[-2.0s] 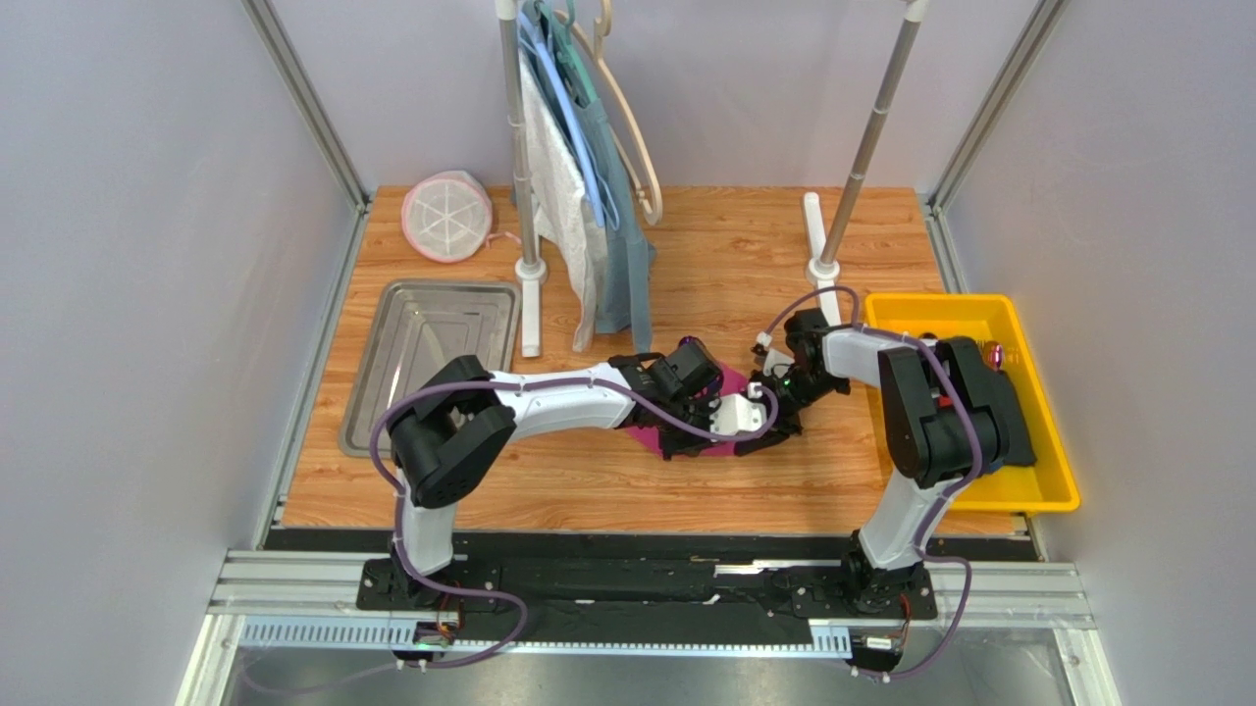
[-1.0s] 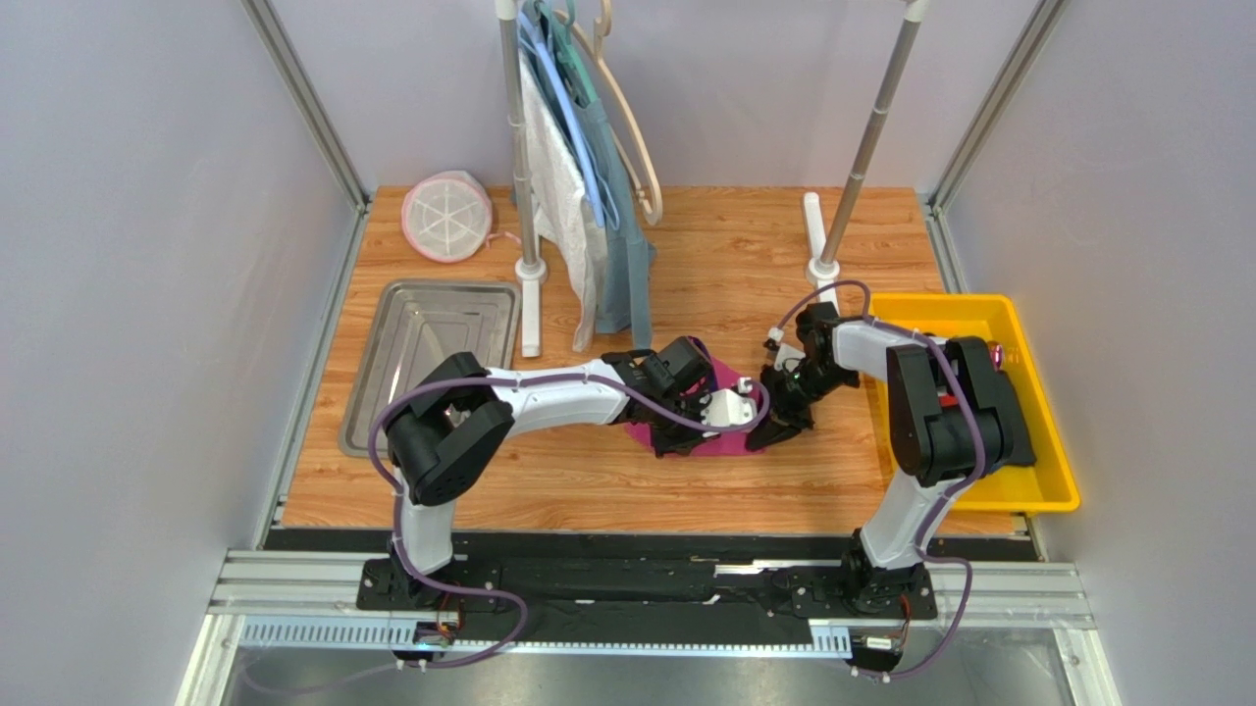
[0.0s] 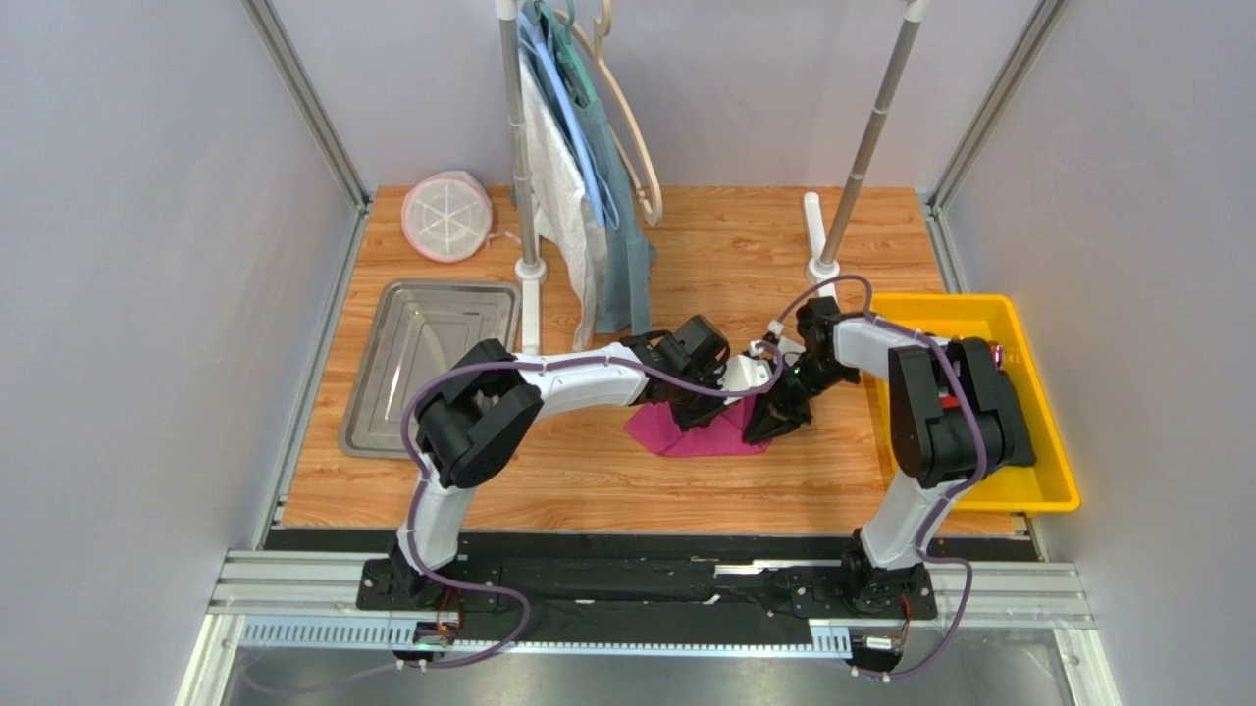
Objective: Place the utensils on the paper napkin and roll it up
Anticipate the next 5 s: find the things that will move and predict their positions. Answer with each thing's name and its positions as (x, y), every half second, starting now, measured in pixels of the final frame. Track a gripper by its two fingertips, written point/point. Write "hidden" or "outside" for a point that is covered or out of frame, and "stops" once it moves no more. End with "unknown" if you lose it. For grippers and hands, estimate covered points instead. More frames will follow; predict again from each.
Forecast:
robot's left gripper: (708, 425)/(708, 425) (708, 426)/(708, 426) (708, 425)/(708, 426) (712, 423)/(712, 424) (712, 423)/(712, 424) (712, 423)/(712, 424) (712, 423)/(712, 424) (711, 423)/(712, 424) (711, 424)/(712, 425) (699, 430)/(700, 433) (691, 444)/(691, 444)
robot's right gripper: (745, 438)/(749, 439) (728, 427)/(732, 429) (731, 433)/(734, 435) (736, 400)/(761, 410) (767, 404)/(805, 419) (747, 406)/(767, 420) (747, 400)/(759, 409) (748, 413)/(749, 414) (726, 424)/(727, 425) stops

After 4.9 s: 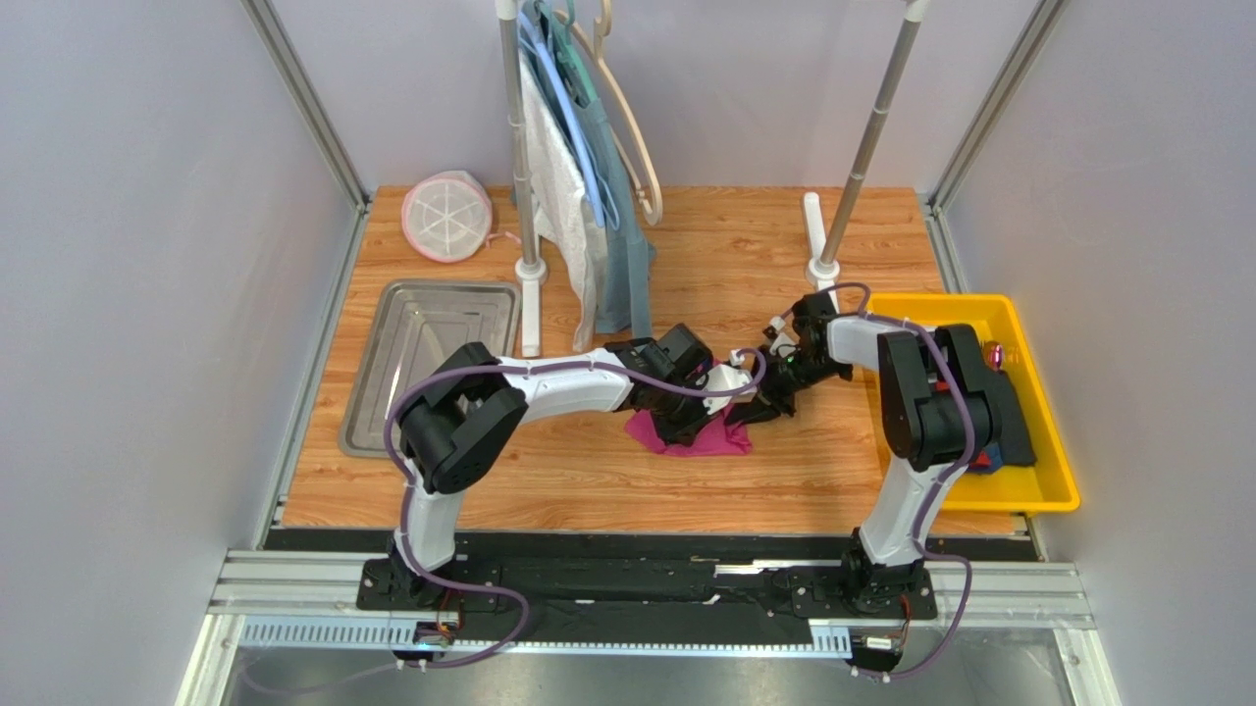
robot's left gripper: (691, 444)/(691, 444) (692, 444)/(692, 444) (694, 443)/(694, 443) (692, 444)/(692, 445) (696, 435)/(697, 440) (706, 430)/(707, 434) (701, 437)/(701, 437) (702, 439)/(702, 439) (702, 439)/(702, 439) (666, 417)/(666, 417) (682, 414)/(682, 414)
robot's right gripper: (727, 421)/(727, 421) (715, 415)/(715, 415) (698, 414)/(698, 414) (691, 415)/(691, 415) (684, 408)/(693, 417) (680, 406)/(692, 418) (686, 403)/(690, 406) (705, 378)/(705, 378) (696, 402)/(696, 402) (693, 407)/(693, 407) (693, 419)/(693, 419)

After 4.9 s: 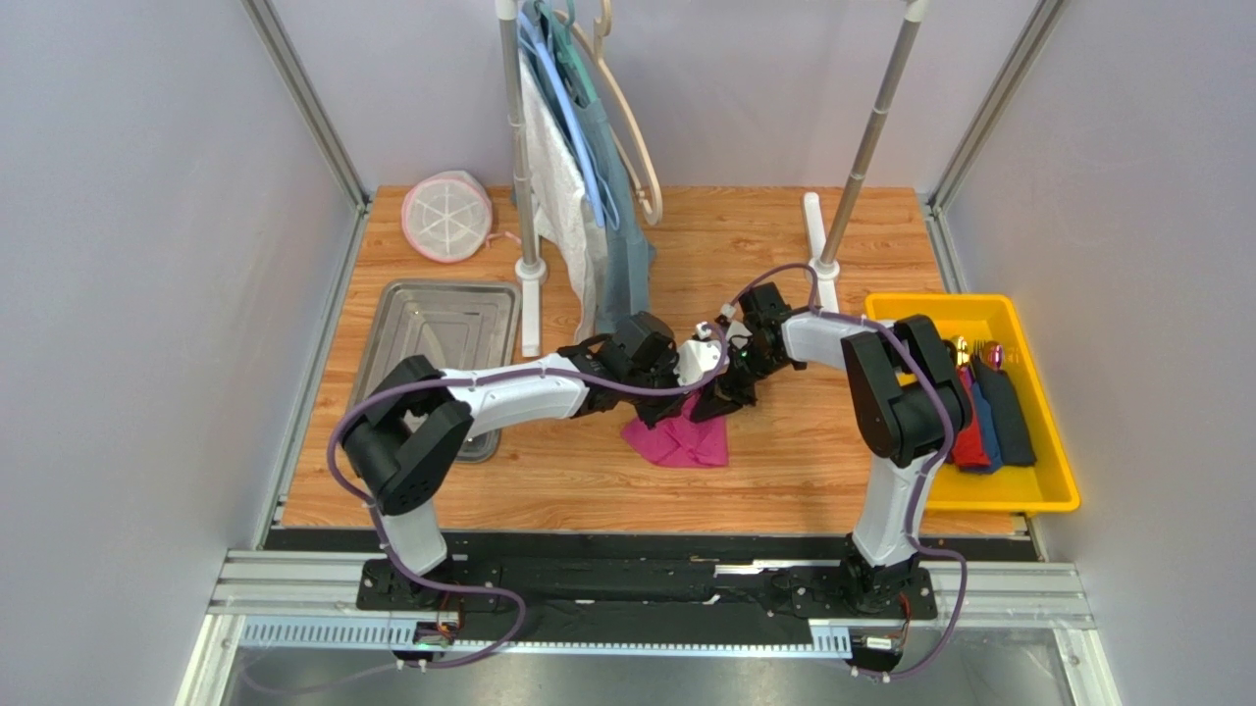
robot's right gripper: (693, 418)/(693, 418) (696, 420)/(696, 420) (703, 394)/(703, 395) (703, 402)/(703, 402) (697, 398)/(697, 398) (690, 401)/(690, 401) (691, 403)/(691, 403) (691, 410)/(691, 410) (692, 408)/(693, 408) (698, 399)/(699, 399) (699, 409)/(700, 409)

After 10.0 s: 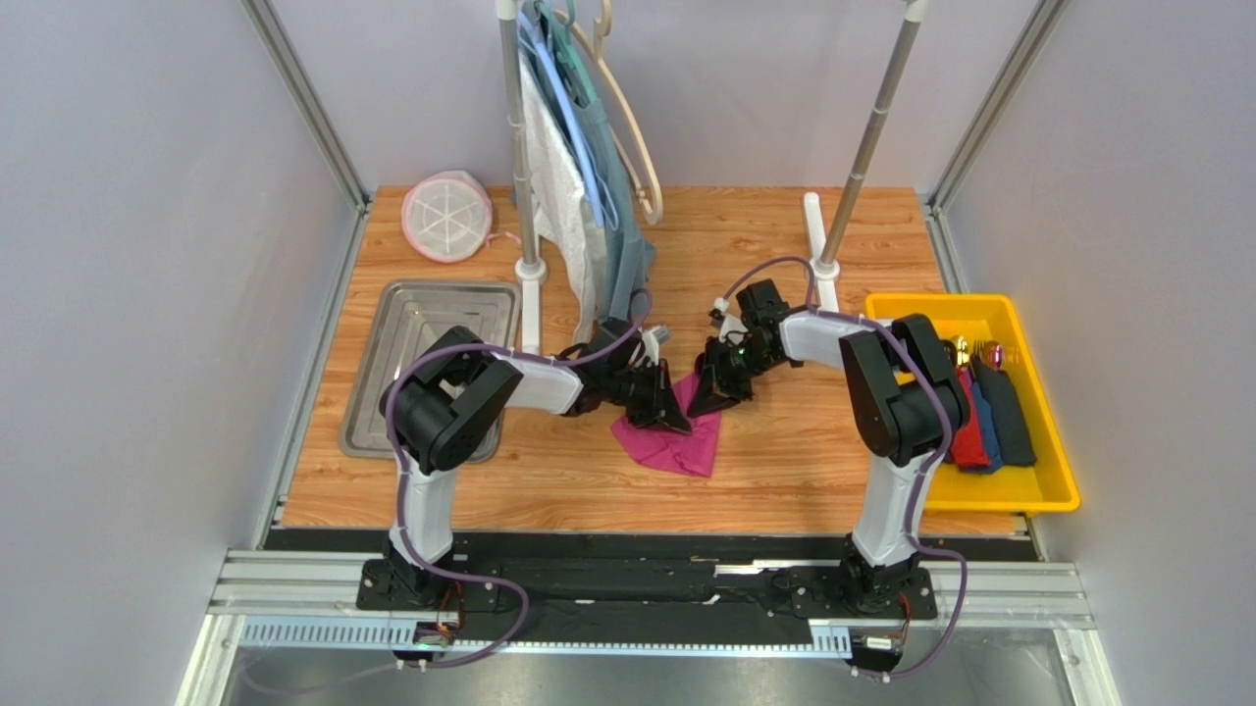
robot's left gripper: (688, 428)/(688, 428) (687, 428)/(687, 428) (687, 428)/(687, 428) (632, 427)/(652, 423) (595, 414)/(616, 410) (633, 414)/(648, 412) (642, 414)/(659, 412) (650, 417)/(650, 417) (679, 430)/(679, 430) (680, 442)/(680, 442) (680, 441)/(680, 441)
robot's right gripper: (691, 411)/(691, 412) (698, 386)/(701, 387) (694, 408)/(695, 409) (692, 410)/(692, 410) (687, 412)/(687, 412) (687, 412)/(687, 412) (687, 412)/(687, 412) (686, 413)/(686, 413) (686, 413)/(686, 413) (689, 413)/(690, 413) (709, 402)/(711, 402)

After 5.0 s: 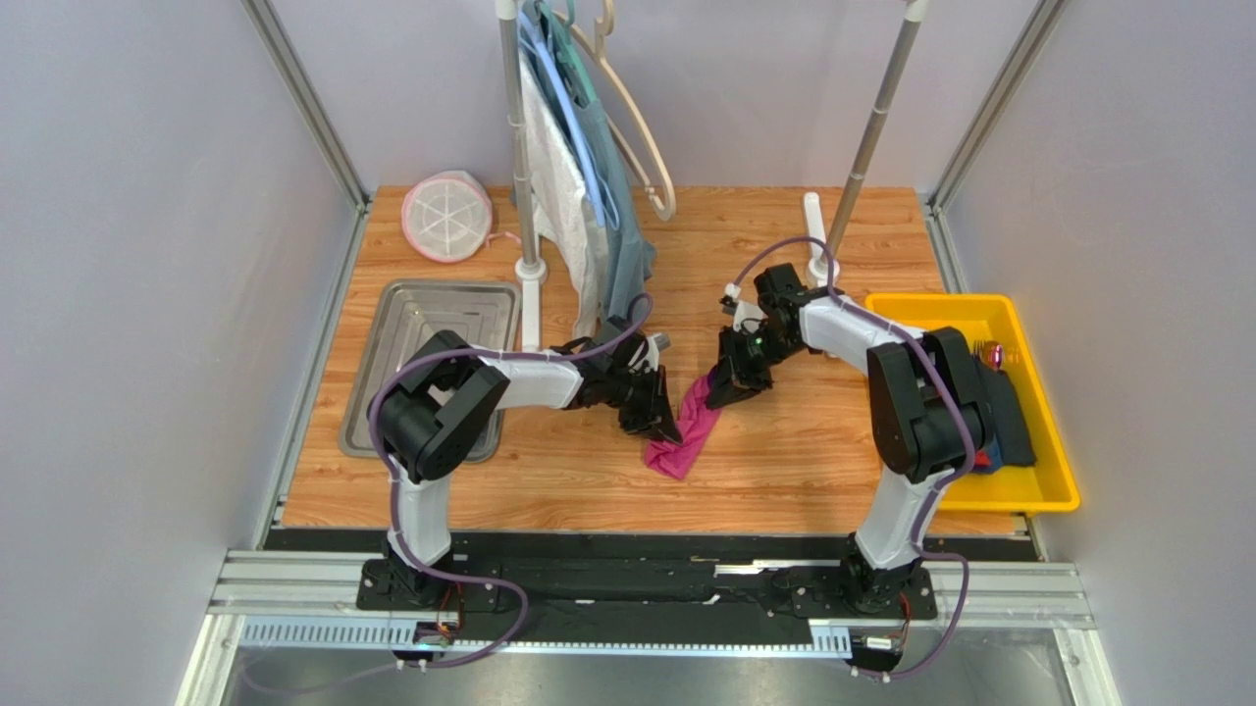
robot's left gripper: (680, 441)/(680, 441) (681, 442)/(681, 442) (694, 438)/(694, 438) (710, 440)/(710, 440) (707, 450)/(707, 450) (707, 453)/(722, 453) (708, 454)/(723, 453) (709, 454)/(723, 453) (709, 441)/(722, 443) (701, 459)/(701, 459) (699, 477)/(699, 477)

